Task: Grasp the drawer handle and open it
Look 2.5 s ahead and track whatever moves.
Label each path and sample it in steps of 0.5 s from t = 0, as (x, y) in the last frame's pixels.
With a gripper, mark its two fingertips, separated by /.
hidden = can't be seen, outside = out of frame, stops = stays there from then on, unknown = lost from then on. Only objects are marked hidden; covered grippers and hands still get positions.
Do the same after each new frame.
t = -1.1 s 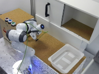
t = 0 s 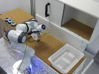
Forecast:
wooden drawer with black handle: (28, 30) (28, 31) (29, 31) (30, 32) (31, 32) (31, 33)
gripper: (35, 32)/(34, 31) (35, 32)/(34, 31) (37, 33)/(36, 32) (38, 33)/(37, 32) (39, 34)/(37, 32) (39, 34)/(38, 33)

